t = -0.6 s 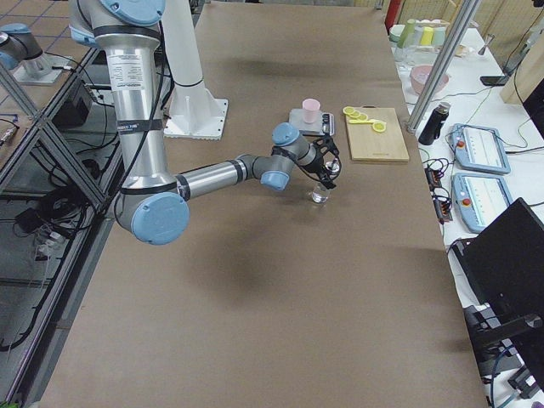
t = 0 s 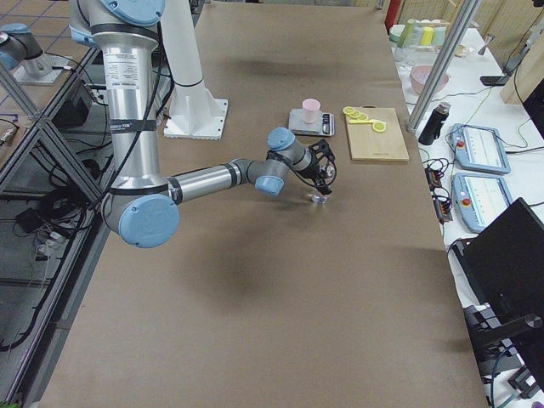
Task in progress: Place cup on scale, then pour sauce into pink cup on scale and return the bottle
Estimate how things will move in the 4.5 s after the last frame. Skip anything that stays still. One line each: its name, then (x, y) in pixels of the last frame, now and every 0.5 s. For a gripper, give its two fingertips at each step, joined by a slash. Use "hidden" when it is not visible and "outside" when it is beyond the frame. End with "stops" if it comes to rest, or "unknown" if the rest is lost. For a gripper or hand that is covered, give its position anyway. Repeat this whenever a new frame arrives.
robot's right gripper: (321, 176)/(329, 192) (311, 174)/(320, 191) (298, 184)/(307, 202) (292, 202)/(300, 223) (313, 226)/(321, 252) (341, 228)/(348, 254) (358, 225)/(366, 252) (343, 248)/(351, 277) (337, 248)/(345, 278) (330, 257)/(336, 287)

